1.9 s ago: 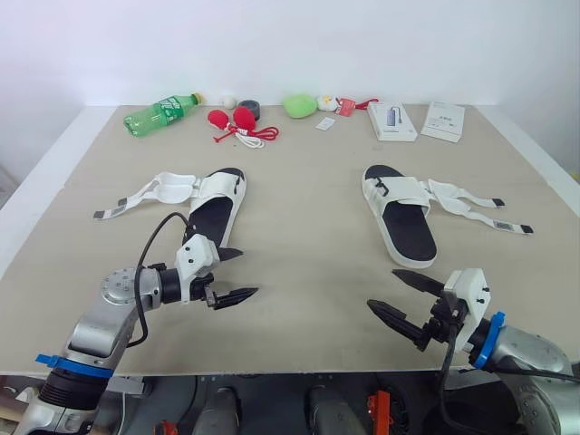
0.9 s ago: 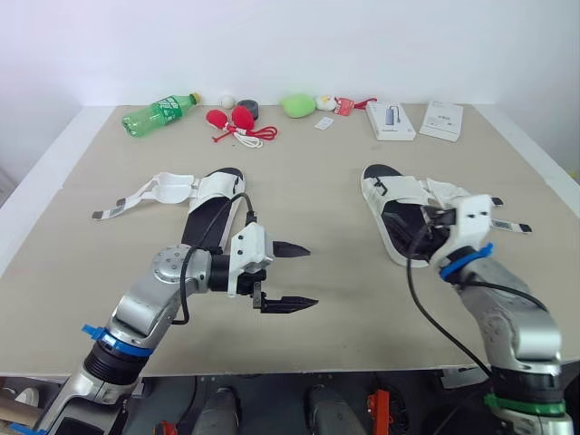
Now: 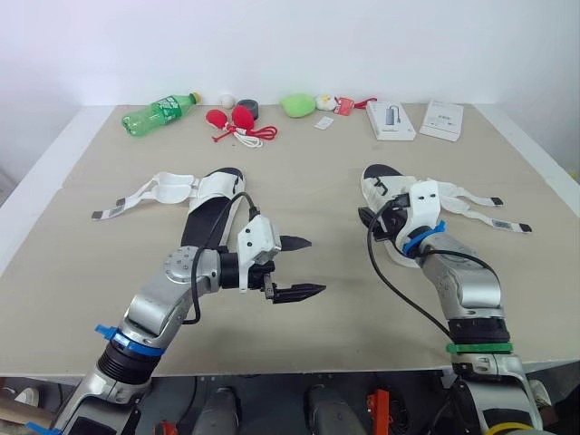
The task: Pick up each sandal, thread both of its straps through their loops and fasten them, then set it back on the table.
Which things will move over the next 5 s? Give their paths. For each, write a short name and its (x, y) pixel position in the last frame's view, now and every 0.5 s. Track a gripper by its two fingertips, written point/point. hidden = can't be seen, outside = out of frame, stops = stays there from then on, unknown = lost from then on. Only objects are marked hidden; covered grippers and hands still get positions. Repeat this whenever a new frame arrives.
white and black strapped sandal: (410, 211) (407, 215) (387, 241) (367, 266) (352, 284) (348, 285) (347, 285) (348, 286) (344, 285) stops
left gripper: (313, 244)/(327, 286) (305, 241)/(322, 283) (302, 247)/(317, 290) (299, 253)/(312, 297) (297, 256)/(308, 302) (297, 264)/(305, 297) (296, 287)/(296, 292) (296, 296)/(296, 301) stops
right gripper: (388, 198)/(358, 209) (377, 205)/(365, 210) (370, 247)/(361, 253) (363, 288)/(357, 295) (360, 317)/(355, 324) (363, 300)/(363, 317) (359, 250)/(368, 275) (339, 218)/(344, 222) (322, 207)/(327, 212) (321, 205)/(325, 209) (322, 203)/(325, 206)

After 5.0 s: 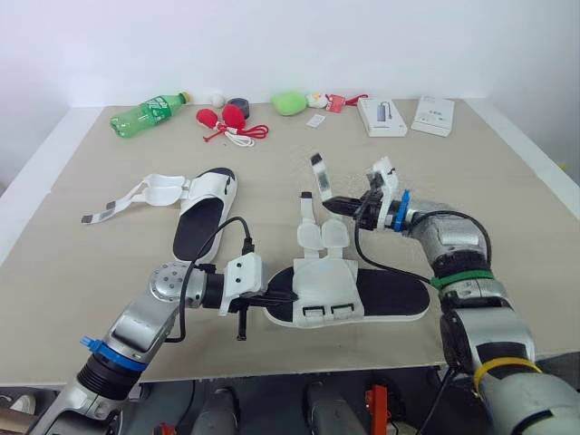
right gripper: (322, 203)/(324, 206) (326, 256)/(329, 259) (330, 301)/(333, 305) (337, 314)/(336, 328) (344, 328)/(338, 350) (343, 332)/(339, 350) (341, 333)/(340, 344) (339, 334)/(340, 338) (348, 285)/(350, 288) stops

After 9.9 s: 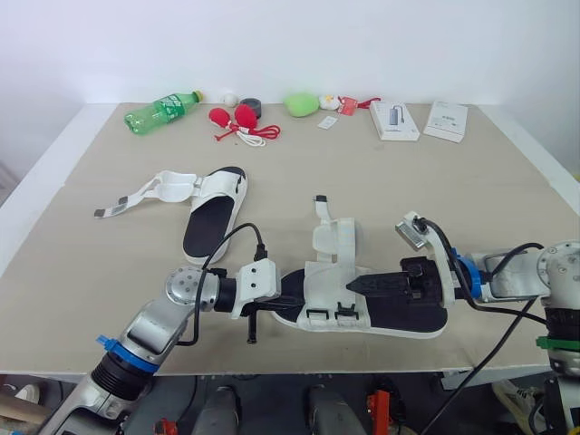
white and black strapped sandal: (353, 289) (353, 290) (353, 290) (356, 291) (356, 292) (361, 302) (362, 302) (360, 300) (358, 295) (349, 276) (341, 259)
left gripper: (305, 301)/(304, 305) (305, 301)/(304, 305) (305, 302)/(304, 306) (307, 302)/(306, 306) (308, 302)/(307, 306) (309, 302)/(308, 306) (309, 302)/(308, 306) (308, 301)/(307, 306) (307, 300)/(306, 304) (302, 291)/(301, 295) (297, 279)/(296, 284)
right gripper: (345, 286)/(348, 289) (345, 287)/(348, 290) (347, 285)/(350, 288) (343, 287)/(346, 290) (345, 287)/(348, 290) (345, 296)/(348, 298) (353, 303)/(360, 298) (383, 273)/(380, 307) (375, 262)/(373, 293) (362, 256)/(364, 264) (359, 242)/(360, 261)

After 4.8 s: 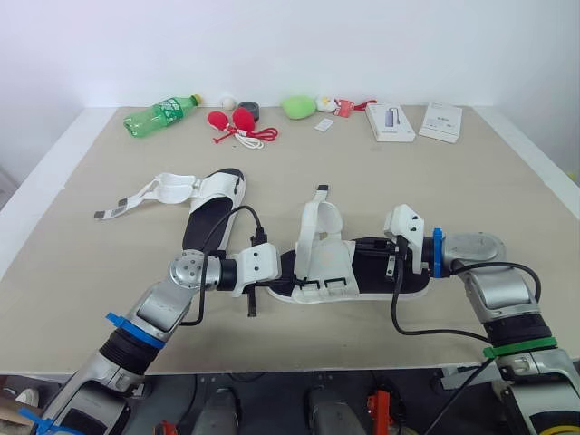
right gripper: (351, 240)/(353, 247) (372, 244)/(371, 281) (329, 246)/(334, 237) (329, 269)/(339, 259) (320, 273)/(332, 261) (308, 272)/(323, 257) (306, 267)/(320, 254) (320, 257)/(327, 253) (330, 259)/(333, 261) (336, 271)/(338, 273) (340, 267)/(342, 269)

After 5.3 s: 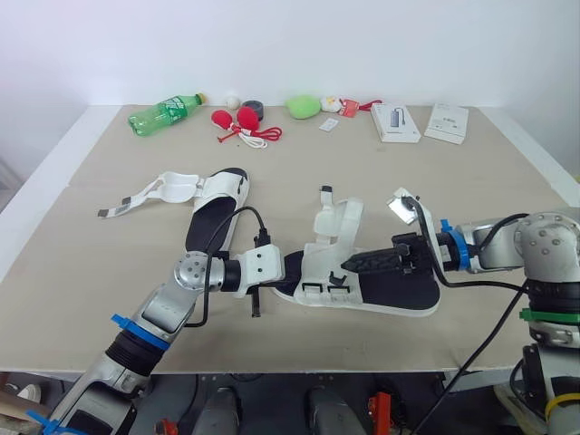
white and black strapped sandal: (349, 266) (351, 268) (352, 270) (354, 272) (354, 274) stops
right gripper: (341, 265)/(343, 266) (342, 269)/(345, 271) (344, 274)/(347, 276) (345, 278)/(348, 280) (343, 279)/(346, 281) (343, 280)/(346, 282) (341, 289)/(345, 287) (339, 279)/(348, 268) (338, 265)/(342, 264) (345, 300)/(349, 288) (351, 334)/(356, 311)

